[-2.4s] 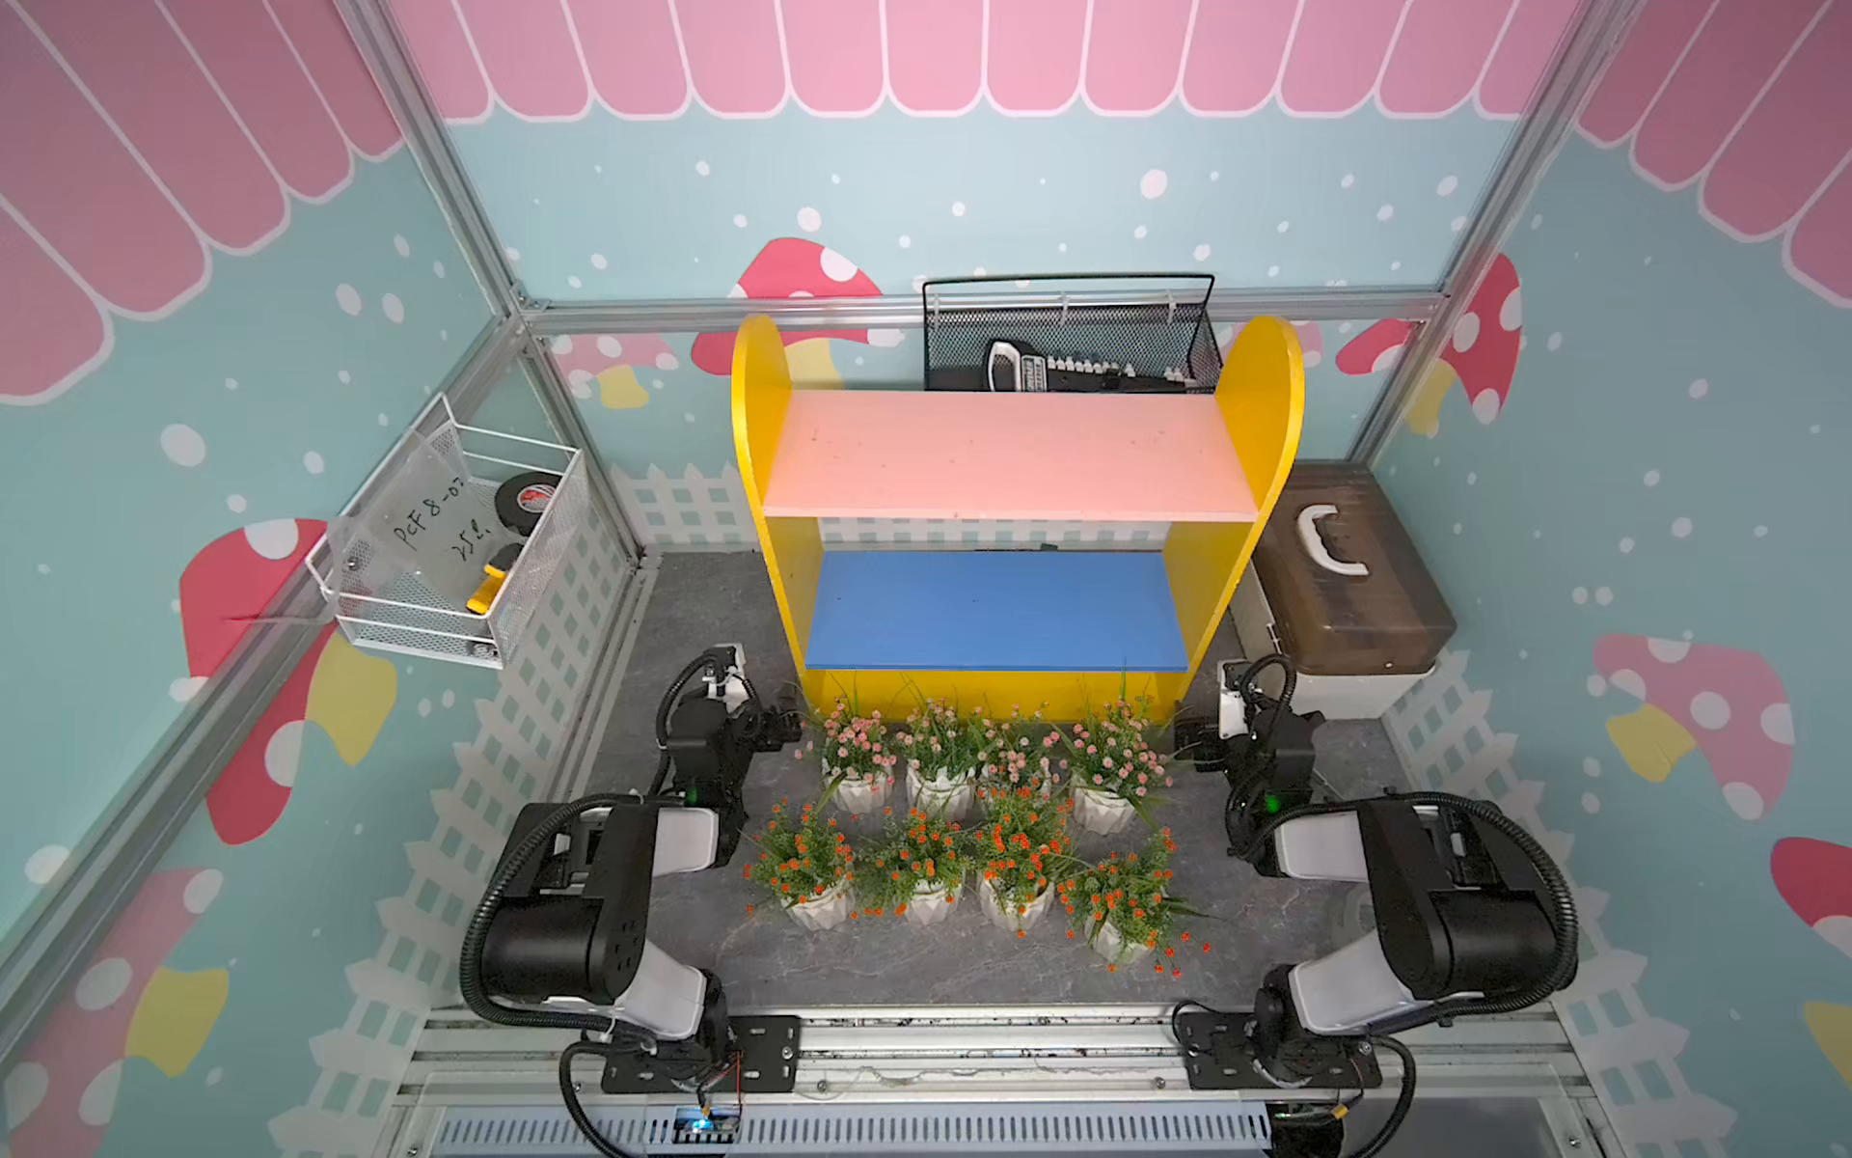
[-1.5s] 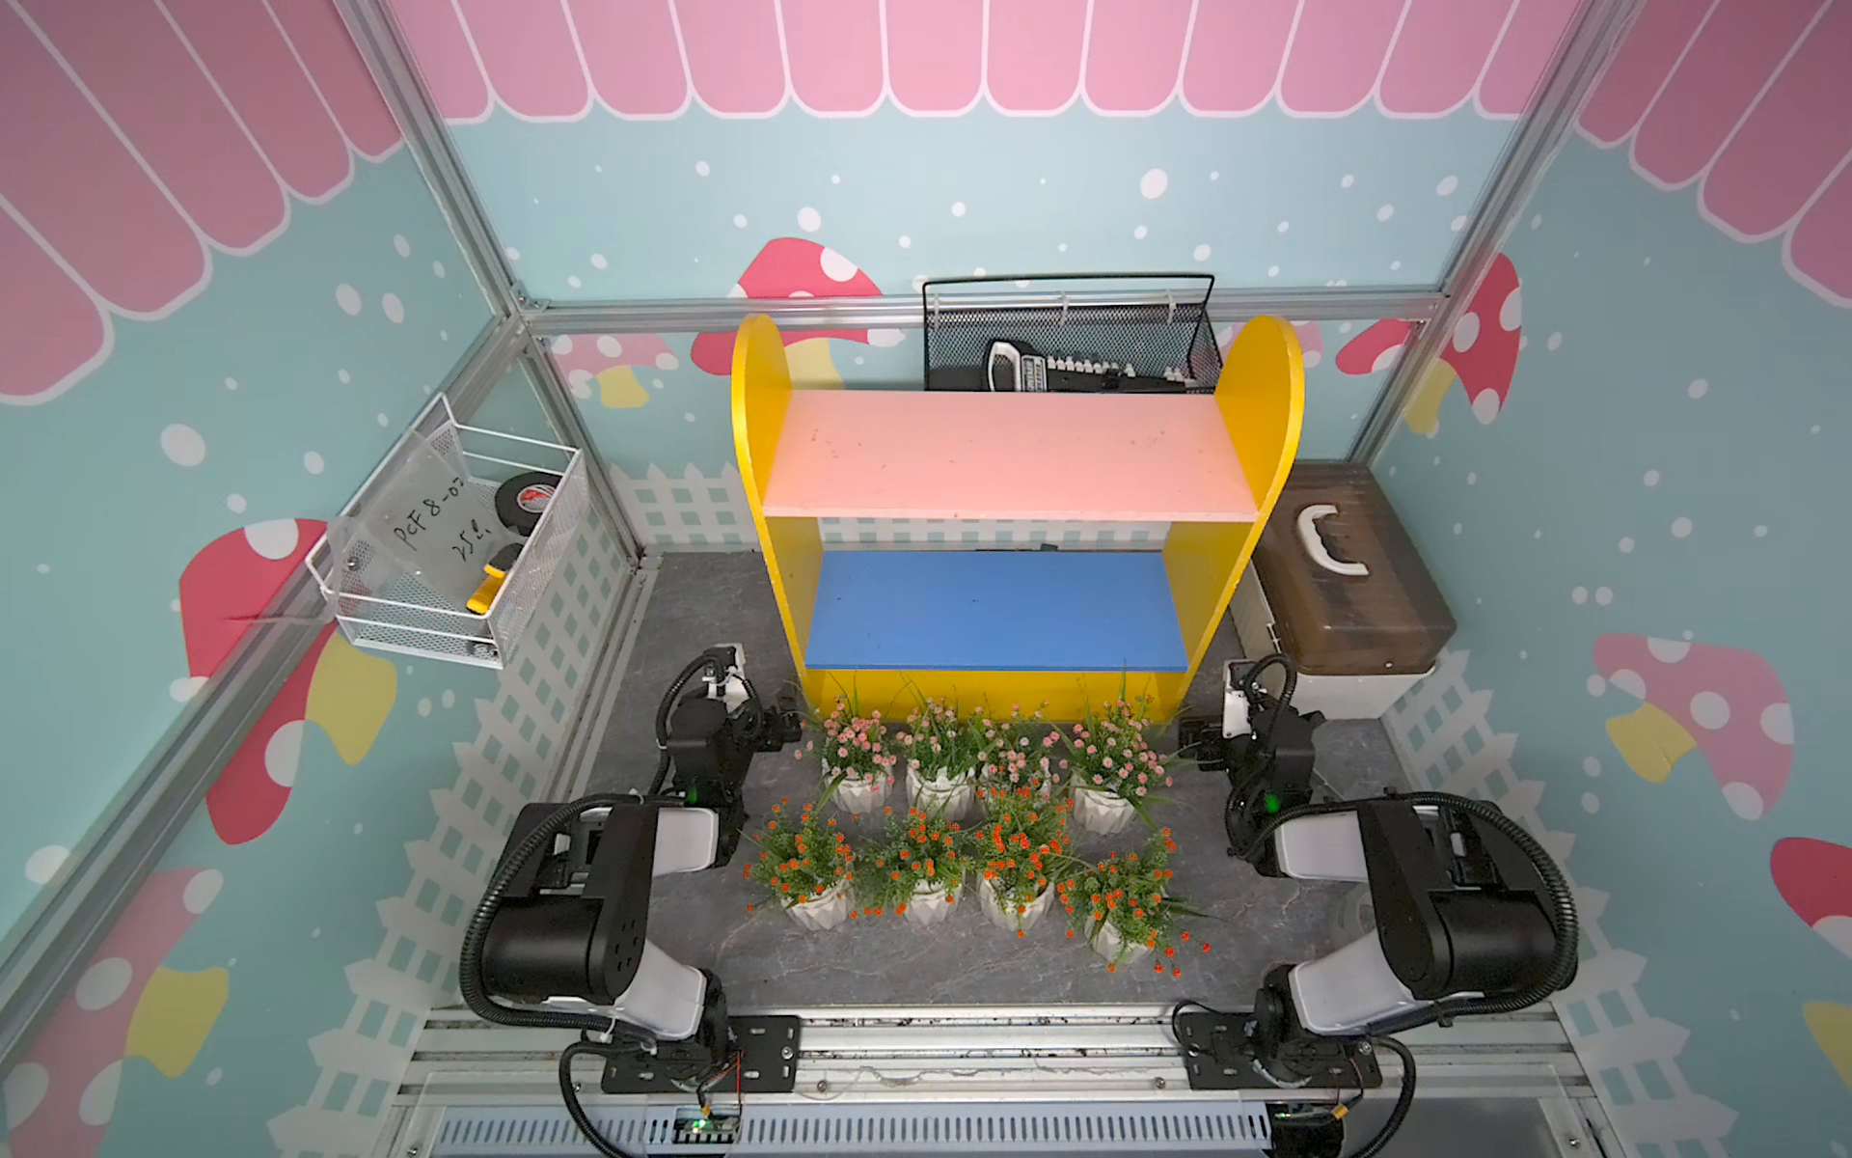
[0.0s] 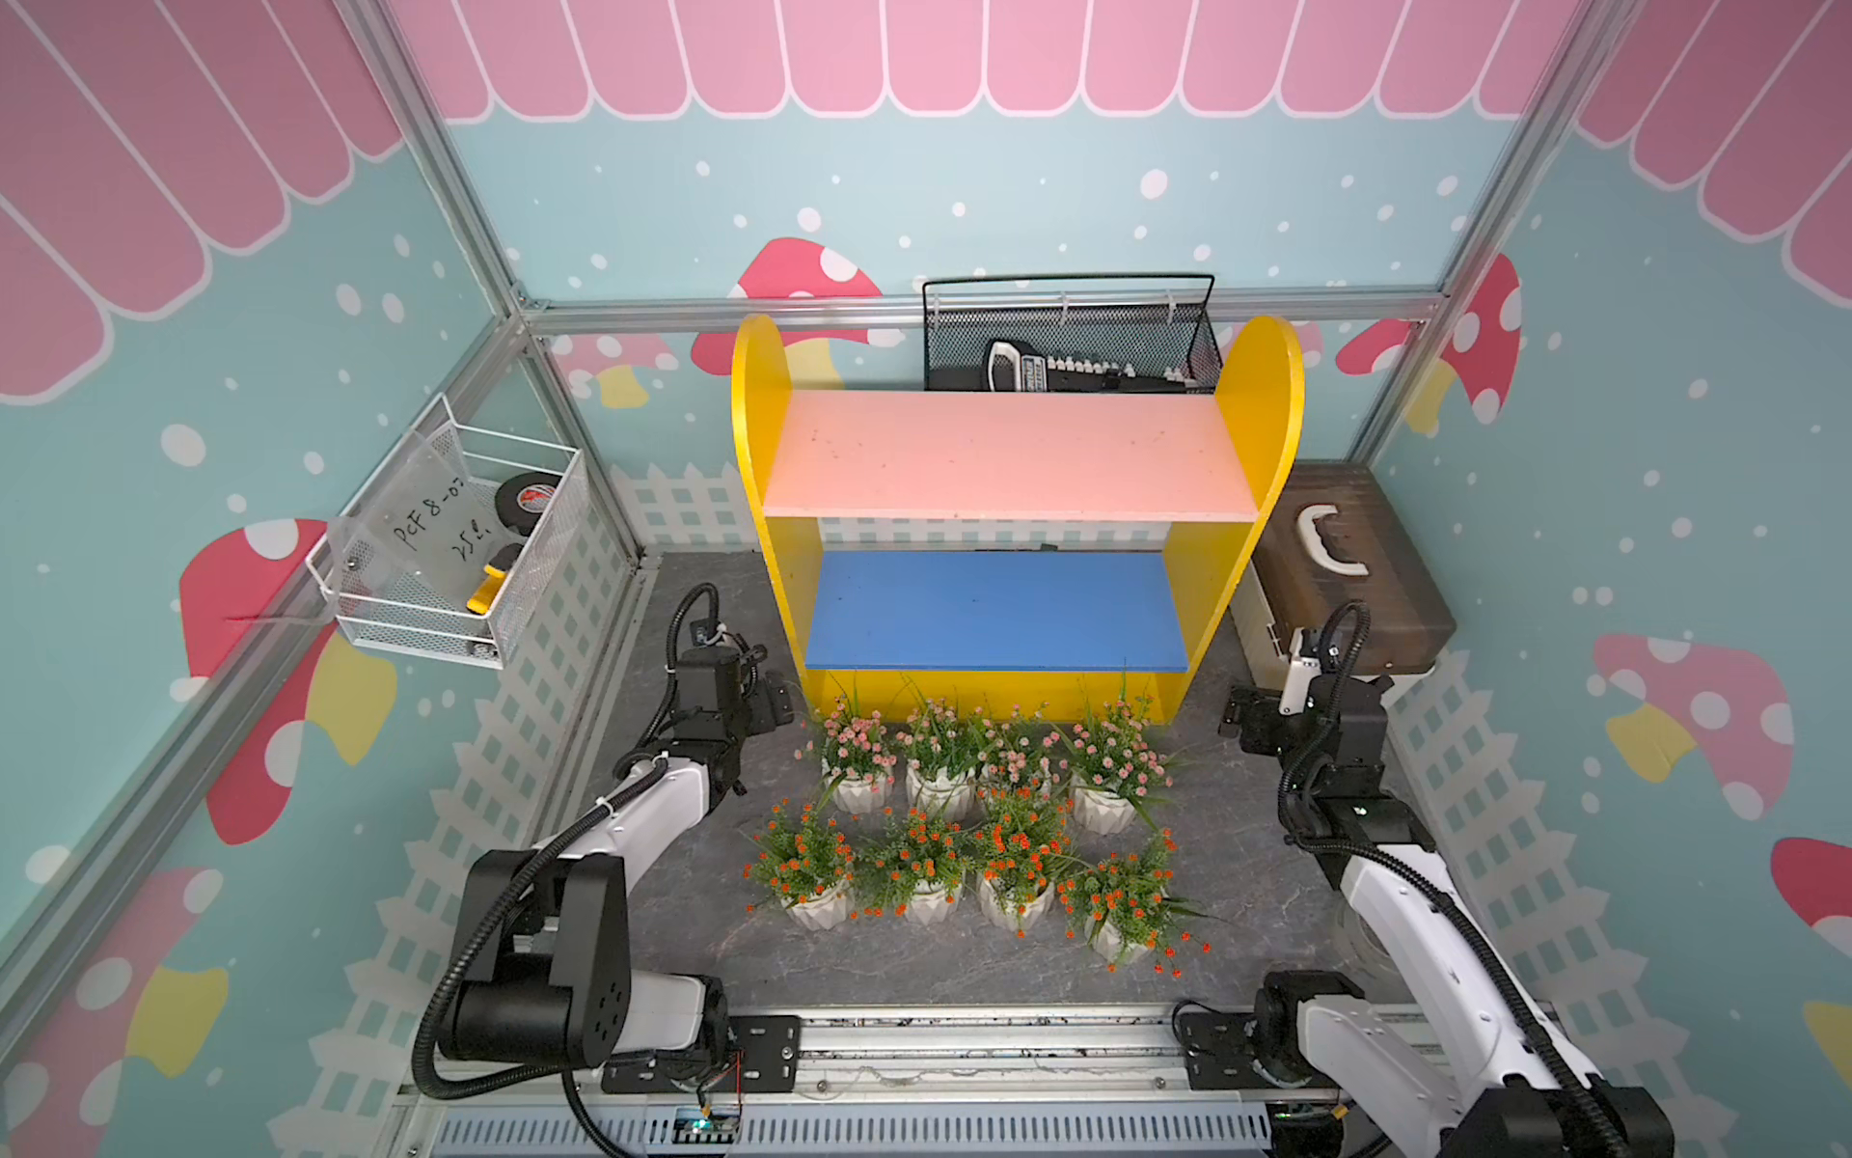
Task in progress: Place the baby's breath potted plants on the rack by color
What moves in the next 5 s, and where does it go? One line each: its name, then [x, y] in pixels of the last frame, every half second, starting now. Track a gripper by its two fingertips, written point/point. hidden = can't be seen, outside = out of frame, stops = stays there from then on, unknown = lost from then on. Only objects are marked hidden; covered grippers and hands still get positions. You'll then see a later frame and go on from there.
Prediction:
orange flowers in white pot: [1129, 903] [1129, 903] [1129, 903] [1129, 903] [1129, 903] [1129, 903] [1124, 903] [1116, 897] [1116, 891] [1120, 885] [1131, 857]
robot's left gripper: [704, 696]/[776, 680] [718, 664]/[790, 653] [700, 627]/[778, 618] [739, 626]/[810, 620] [807, 641]/[877, 653] [815, 637]/[889, 652] [825, 640]/[900, 659] [811, 636]/[888, 654] [812, 637]/[889, 655] [813, 634]/[890, 653] [826, 620]/[901, 649]
robot's right gripper: [1234, 682]/[1316, 693] [1228, 674]/[1310, 685] [1214, 752]/[1274, 769] [1200, 816]/[1250, 829] [1186, 866]/[1216, 874] [1165, 881]/[1185, 884] [1156, 898]/[1169, 898] [1148, 892]/[1157, 892] [1143, 887]/[1153, 887] [1157, 887]/[1163, 887] [1167, 851]/[1173, 850]

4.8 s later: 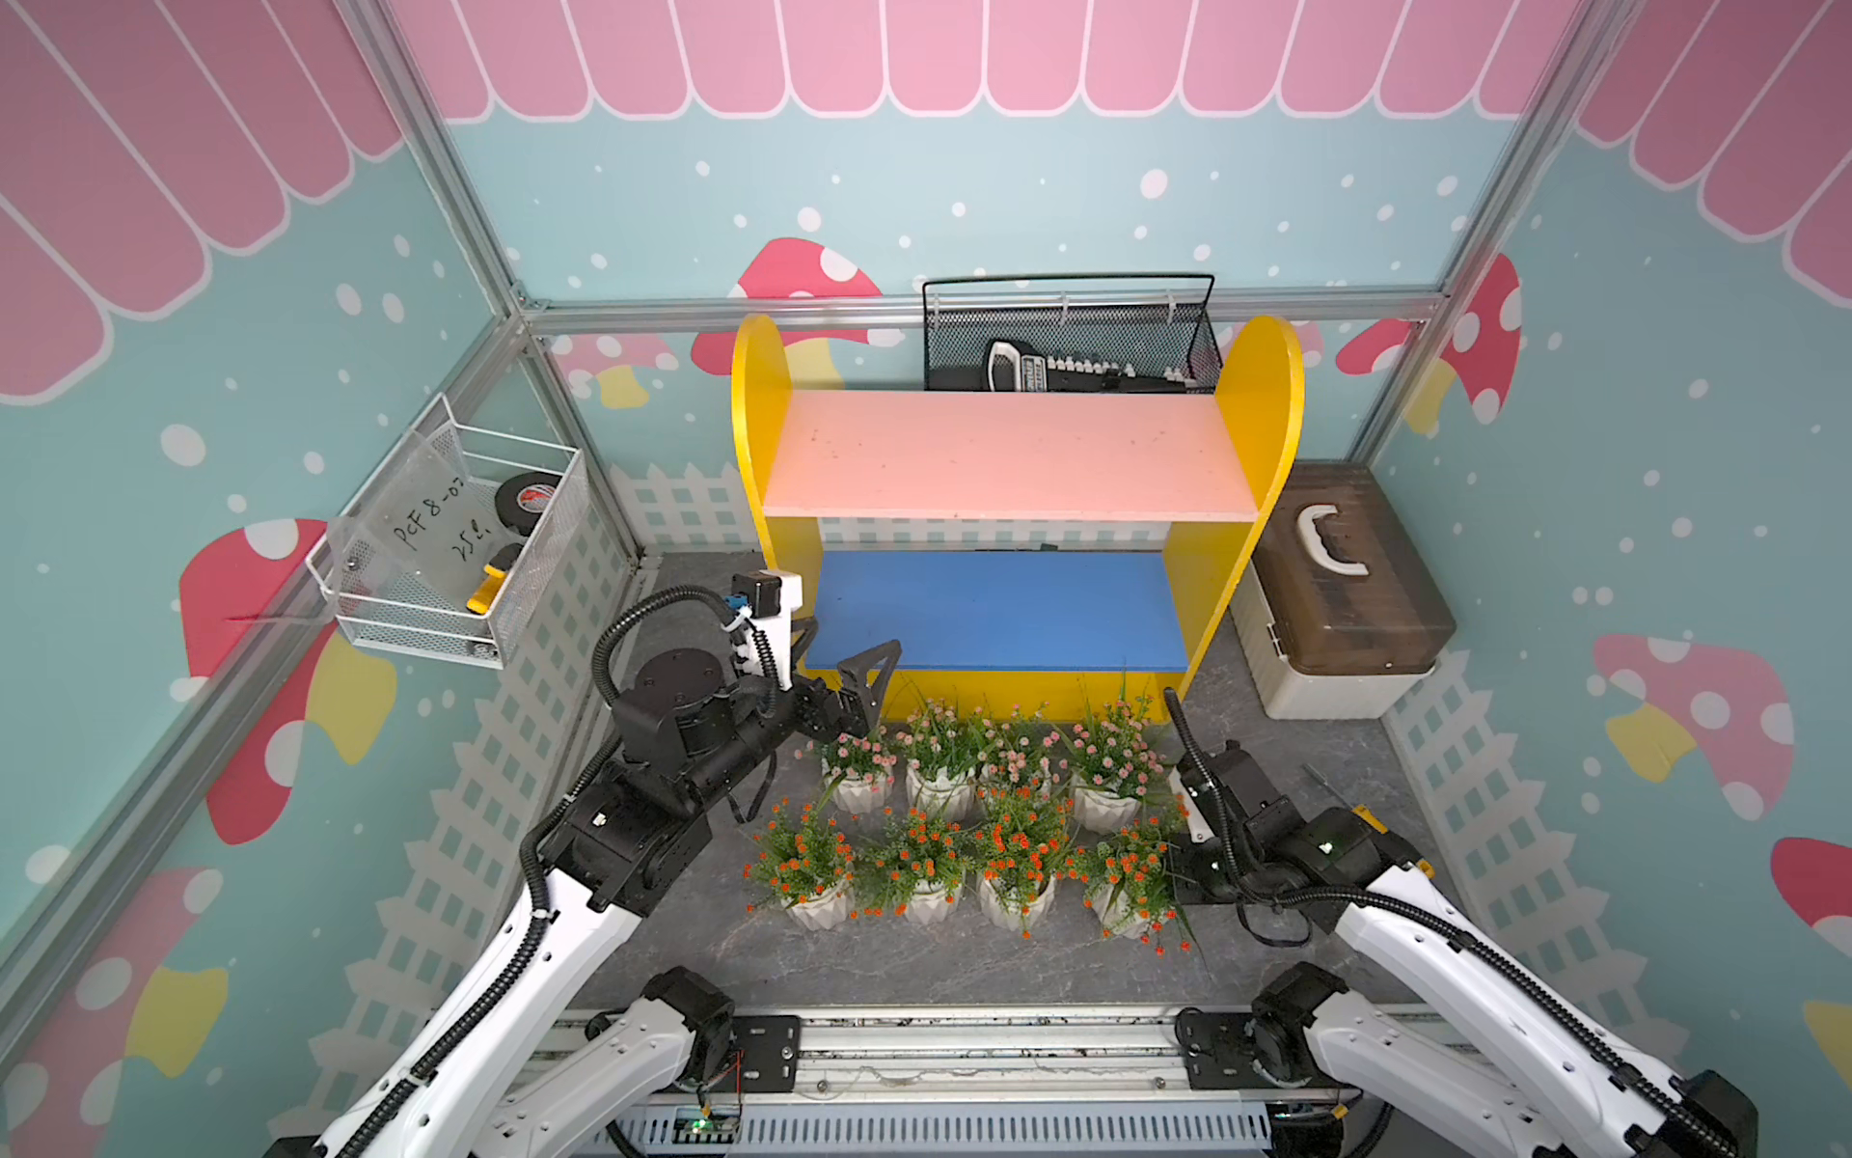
orange flowers in white pot: [1126, 880] [1131, 809] [1122, 735] [1118, 703] [1119, 702] [1117, 697] [1120, 695] [1135, 697] [1146, 665] [1146, 560] [1152, 450]
robot's left gripper: [821, 623]/[897, 649] [827, 612]/[903, 645] [955, 678]/[1011, 748] [1045, 707]/[1097, 790] [1078, 684]/[1146, 759] [1088, 667]/[1155, 730] [1093, 667]/[1156, 731] [1095, 682]/[1153, 748] [1089, 657]/[1149, 726] [1061, 552]/[1138, 617] [1089, 475]/[1168, 530]
robot's right gripper: [1166, 871]/[1172, 871] [1171, 785]/[1177, 783] [1161, 704]/[1167, 702] [1146, 683]/[1151, 681] [1146, 683]/[1151, 681] [1142, 683]/[1147, 681] [1145, 682]/[1150, 681] [1157, 666]/[1172, 662] [1197, 676]/[1221, 674] [1205, 708]/[1233, 706] [1198, 730]/[1226, 728]

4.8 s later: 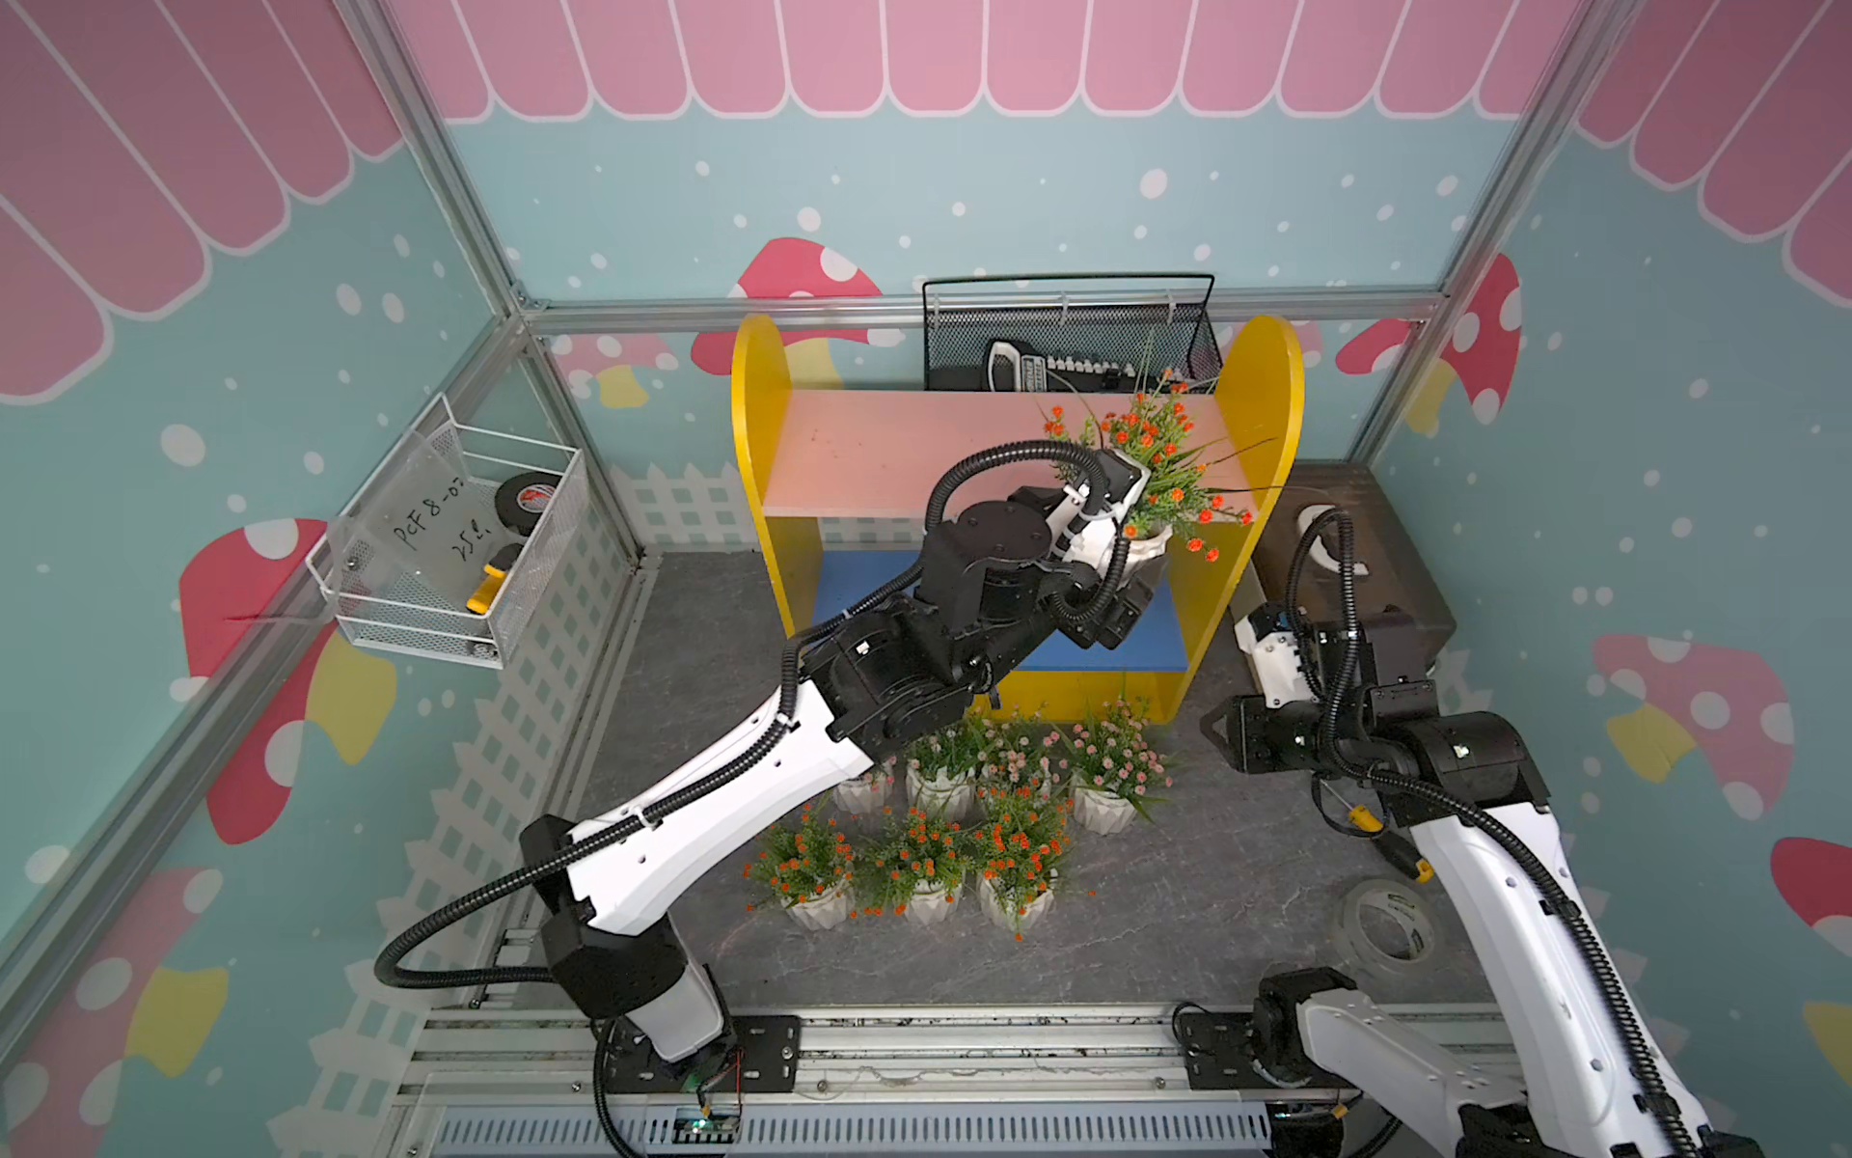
orange flowers in white pot: [1146, 483] [1160, 400] [1169, 396] [1177, 392] stops
robot's left gripper: [1076, 496]/[1157, 555] [1094, 426]/[1175, 471] [1108, 418]/[1187, 454] [1123, 412]/[1202, 445] [1140, 408]/[1218, 441] [1139, 407]/[1215, 441] [1137, 407]/[1215, 444] [1135, 390]/[1215, 433] [1130, 375]/[1211, 422] [1112, 422]/[1183, 465] [1121, 433]/[1177, 467]
robot's right gripper: [1204, 724]/[1232, 722] [1197, 734]/[1224, 732] [1197, 752]/[1224, 751] [1196, 761]/[1223, 760] stops

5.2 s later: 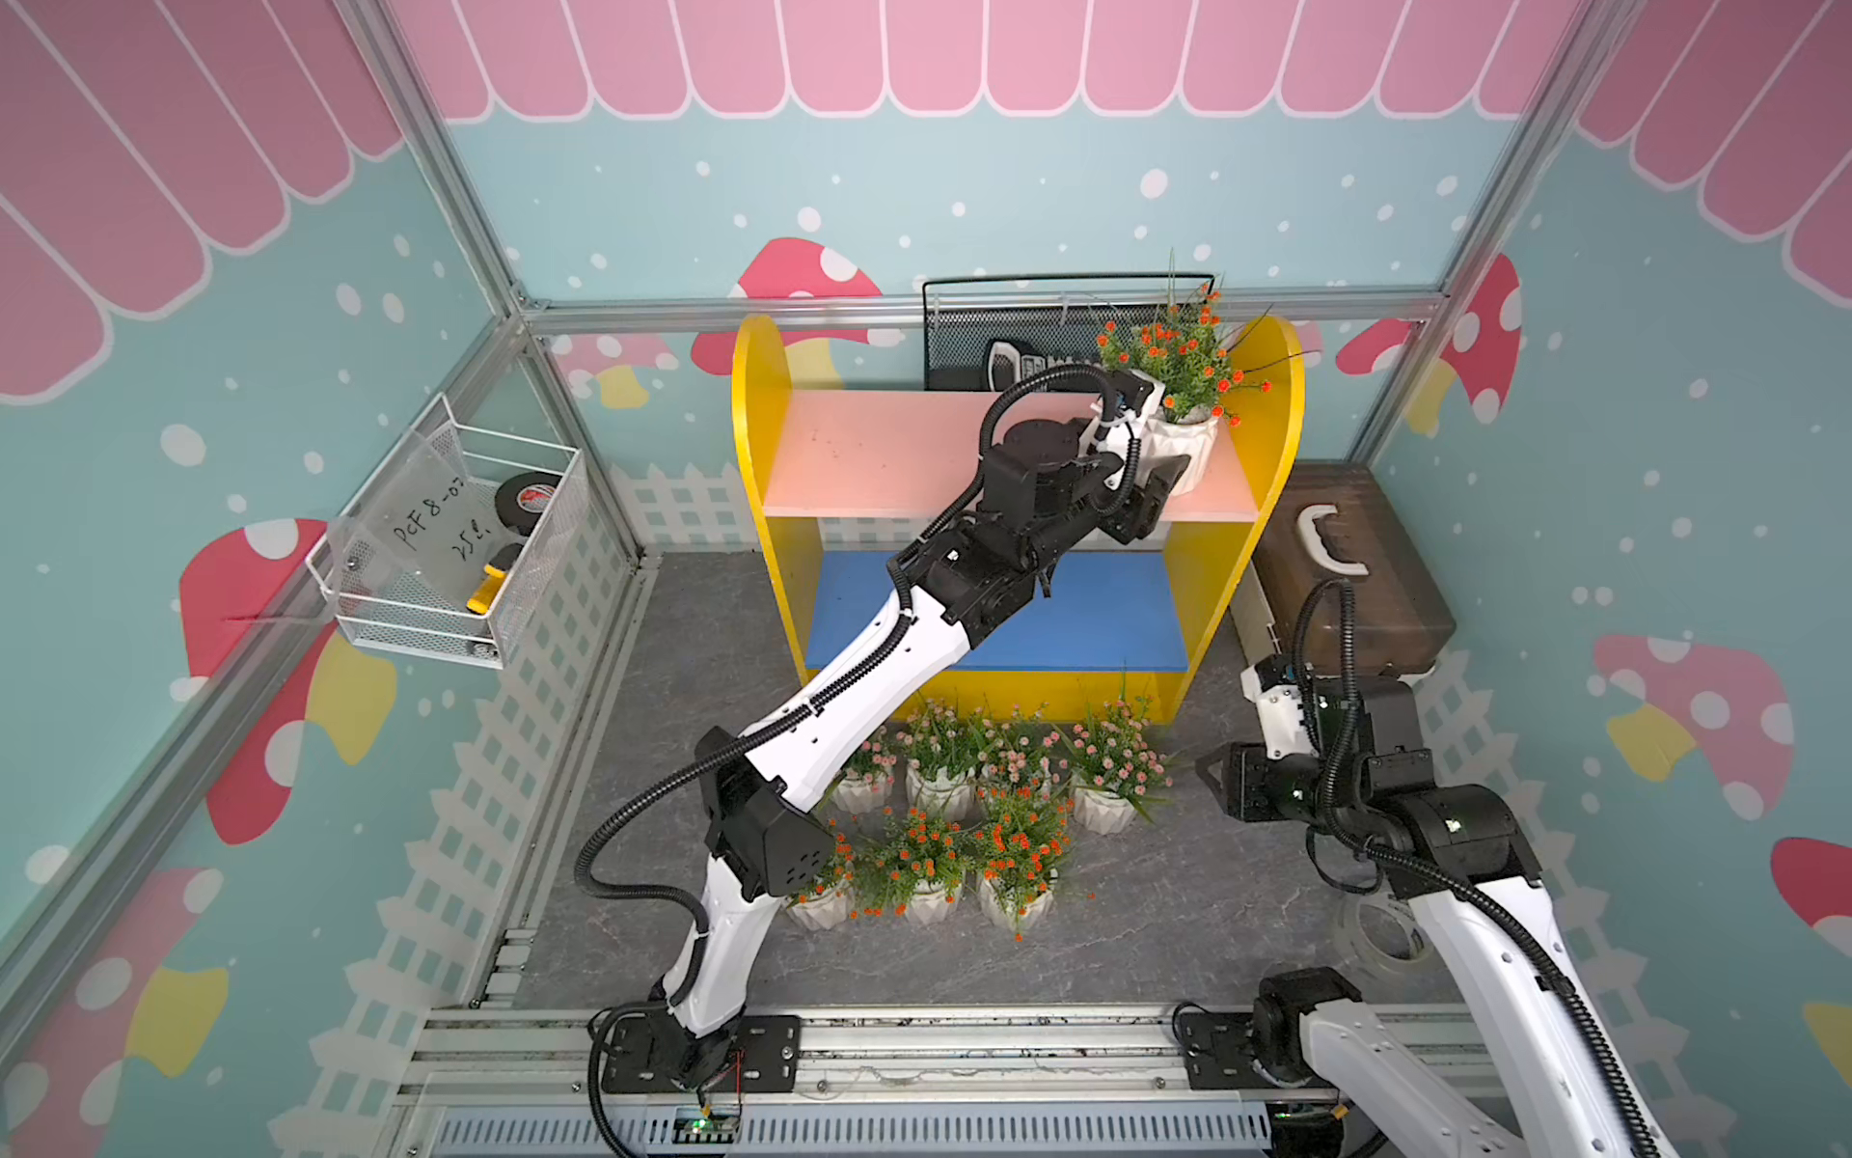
robot's left gripper: [1128, 425]/[1184, 461] [1147, 426]/[1203, 462] [1153, 426]/[1209, 463] [1126, 445]/[1194, 491] [1065, 506]/[1138, 565] [960, 606]/[1034, 662] [896, 682]/[966, 728] [890, 705]/[958, 749] stops
robot's right gripper: [1200, 765]/[1234, 764] [1200, 766]/[1234, 765] [1200, 766]/[1234, 765] [1200, 767]/[1234, 766] [1188, 764]/[1223, 762] [1133, 790]/[1164, 779] [1103, 847]/[1127, 837] [1083, 861]/[1103, 854] [1059, 854]/[1075, 848] [1050, 857]/[1064, 851] [1039, 856]/[1051, 851]

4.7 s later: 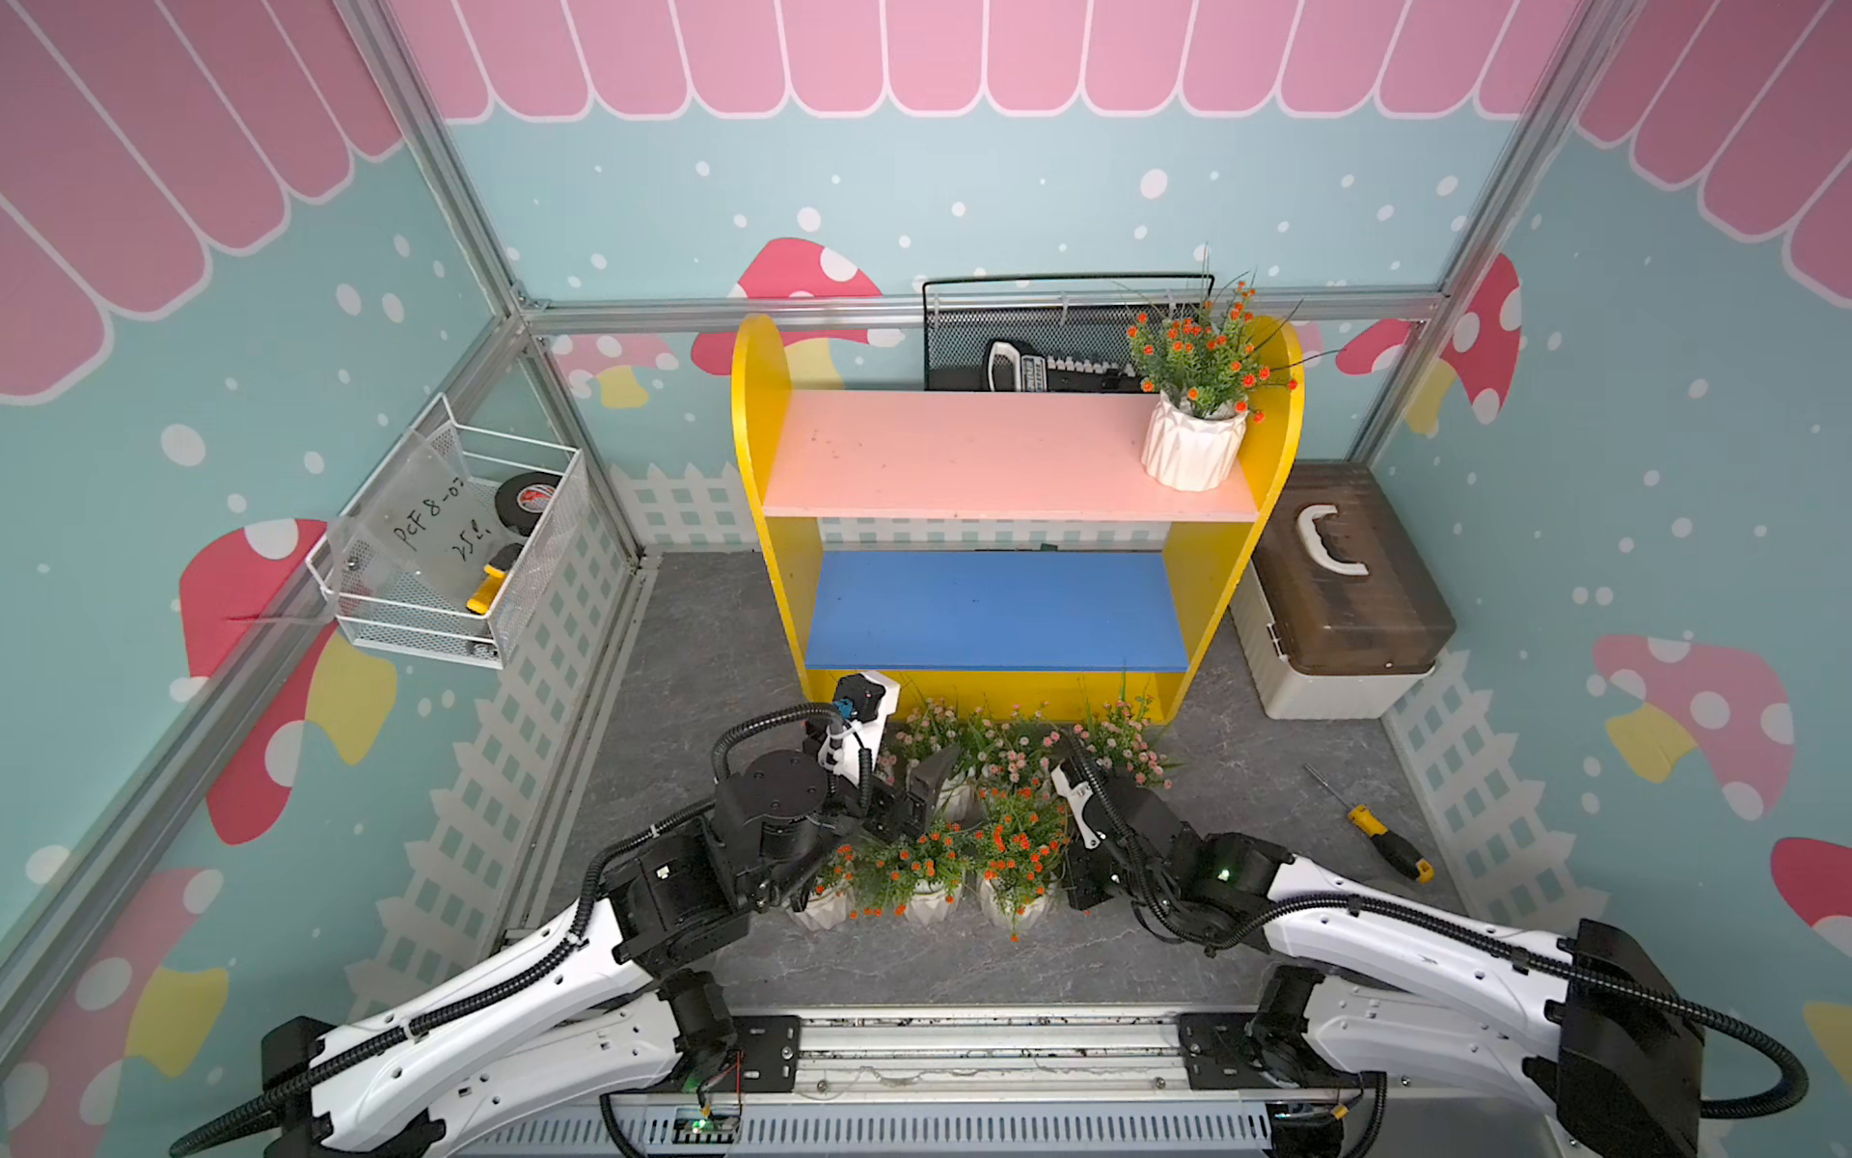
orange flowers in white pot: [1016, 860] [1016, 860] [1019, 857] [1046, 817] [1073, 771] [1083, 745] [1079, 741] [1082, 738] [1082, 736] [1082, 702] [1080, 591]
robot's left gripper: [885, 709]/[954, 750] [885, 710]/[954, 750] [885, 710]/[954, 750] [896, 705]/[966, 753] [935, 722]/[996, 786] [1000, 746]/[1051, 826] [1032, 741]/[1087, 824] [1046, 732]/[1103, 810] [1046, 734]/[1098, 805] [1027, 723]/[1082, 792] [1019, 614]/[1089, 678]
robot's right gripper: [1044, 856]/[1059, 851] [1036, 855]/[1048, 851] [1043, 851]/[1049, 849] [1070, 828]/[1076, 825] [1102, 752]/[1107, 749] [1099, 737]/[1104, 734] [1093, 735]/[1098, 732] [1088, 735]/[1093, 732] [1087, 730]/[1097, 723] [1155, 740]/[1179, 731] [1165, 808]/[1189, 799]

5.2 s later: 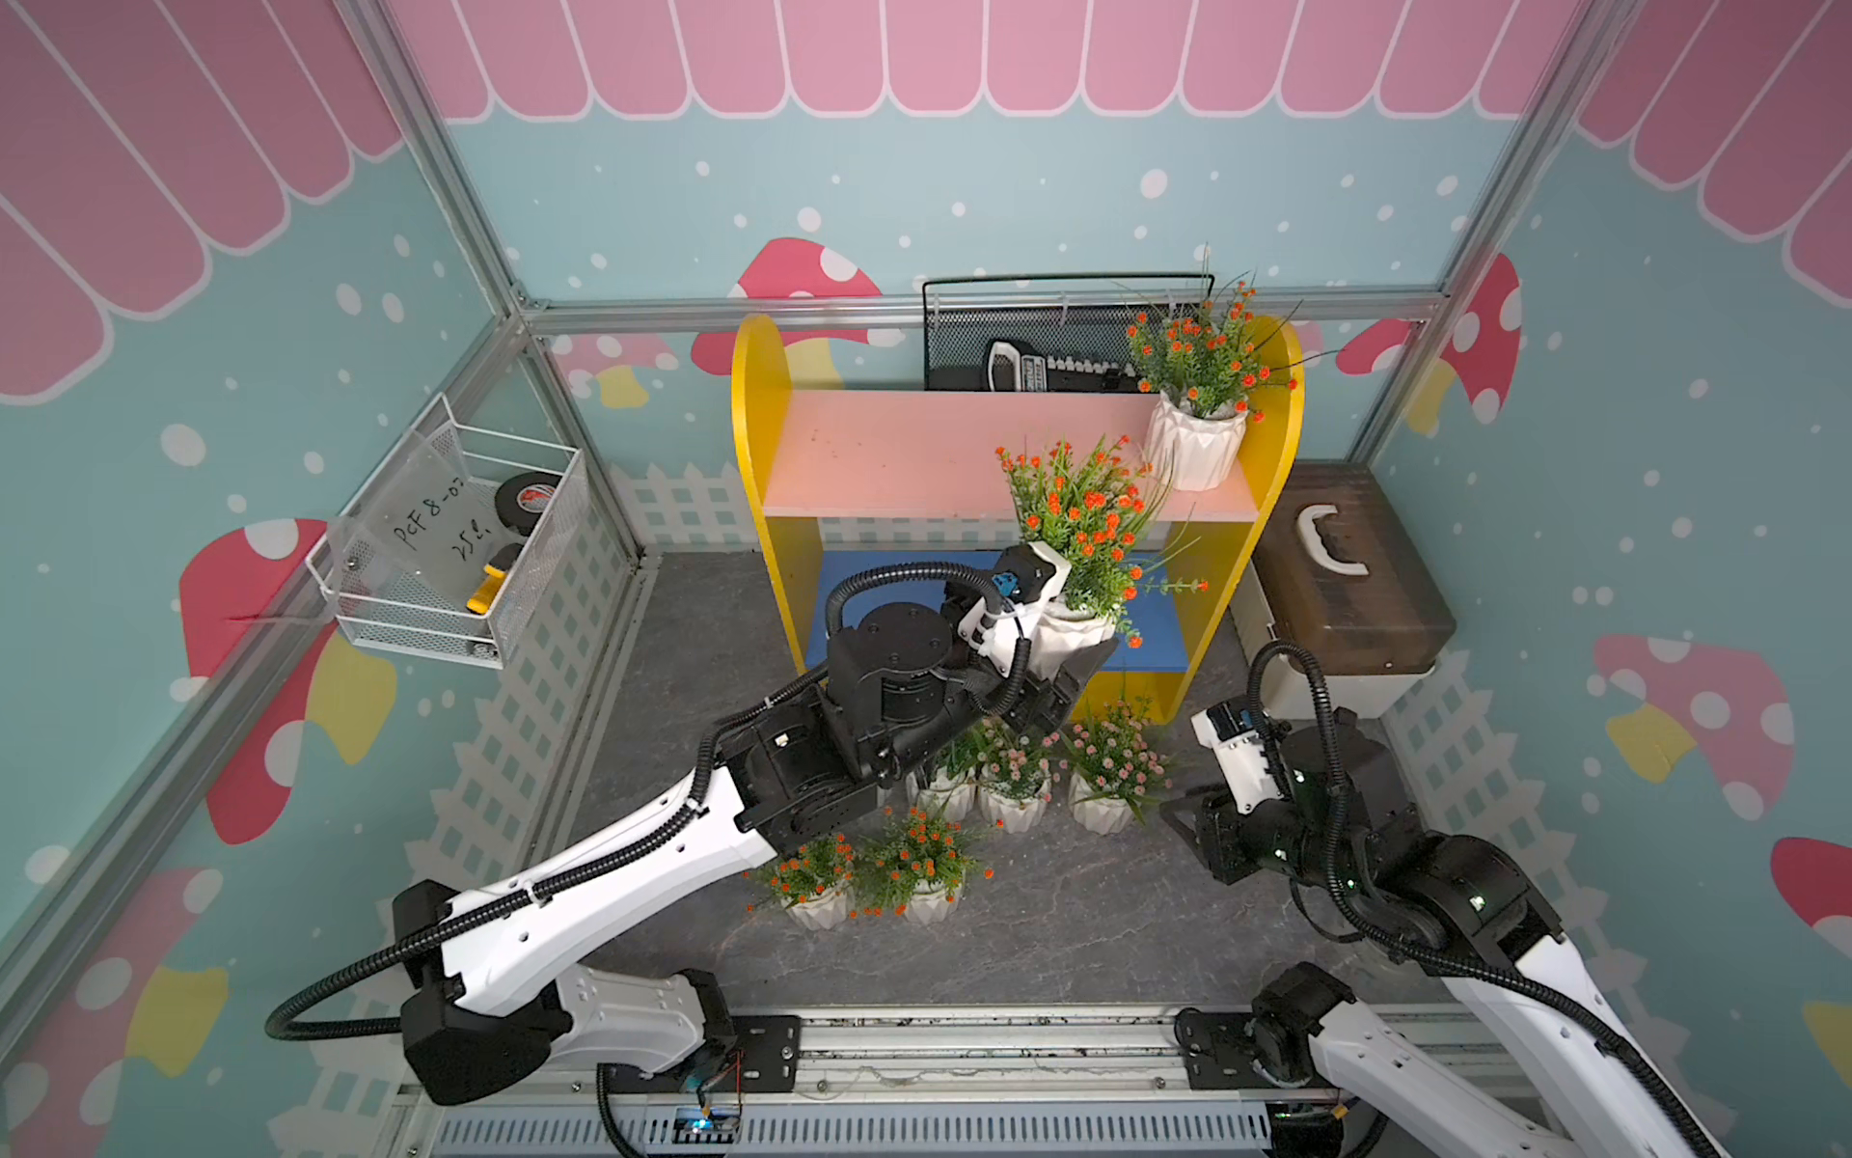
orange flowers in white pot: [1079, 547] [1117, 431] [1123, 385] [1106, 378] [1091, 367] [1088, 362] [1088, 368] stops
robot's left gripper: [1030, 575]/[1105, 638] [1063, 473]/[1145, 529] [1070, 428]/[1149, 470] [1052, 419]/[1127, 454] [1042, 405]/[1116, 437] [1047, 406]/[1119, 436] [1043, 393]/[1125, 426] [1016, 411]/[1098, 454] [969, 499]/[1050, 553] [902, 649]/[980, 701] [828, 691]/[911, 730]
robot's right gripper: [1162, 808]/[1186, 799] [1164, 808]/[1189, 797] [1167, 809]/[1193, 798] [1168, 810]/[1195, 798] [1168, 810]/[1195, 798] [1169, 810]/[1195, 798] [1166, 810]/[1199, 795] [1167, 807]/[1202, 792] [1128, 811]/[1160, 797] [1050, 858]/[1073, 841] [989, 874]/[1009, 861]

